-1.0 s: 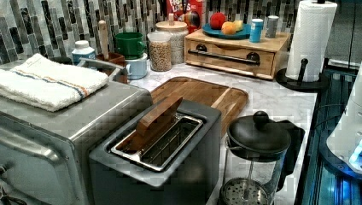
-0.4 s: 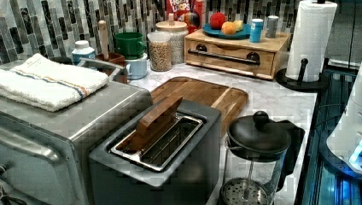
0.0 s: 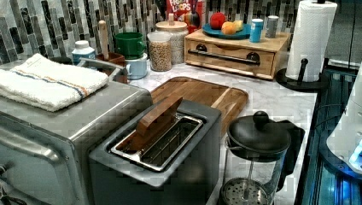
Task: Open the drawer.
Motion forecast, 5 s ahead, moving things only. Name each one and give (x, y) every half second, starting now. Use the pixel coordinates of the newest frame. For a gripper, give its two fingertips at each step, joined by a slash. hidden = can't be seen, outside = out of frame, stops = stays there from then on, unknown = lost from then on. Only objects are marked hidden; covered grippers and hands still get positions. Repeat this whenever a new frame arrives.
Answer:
black robot gripper: (164, 20)/(194, 15) (172, 25)/(196, 19) (179, 31)/(199, 23) (187, 32)/(203, 24) (194, 33)/(207, 26) (200, 44)/(211, 35) (203, 60)/(215, 51) (205, 64)/(216, 55) (209, 70)/(219, 59) (208, 74)/(219, 64) (204, 76)/(216, 66)

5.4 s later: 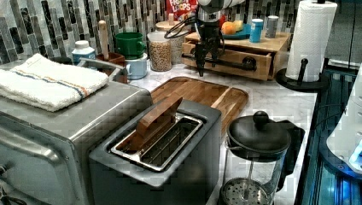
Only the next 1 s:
wooden drawer with black handle: (229, 58) (222, 64) (218, 67)
black robot gripper: (201, 76)/(213, 67) (190, 84)/(205, 74) (183, 89)/(200, 78)

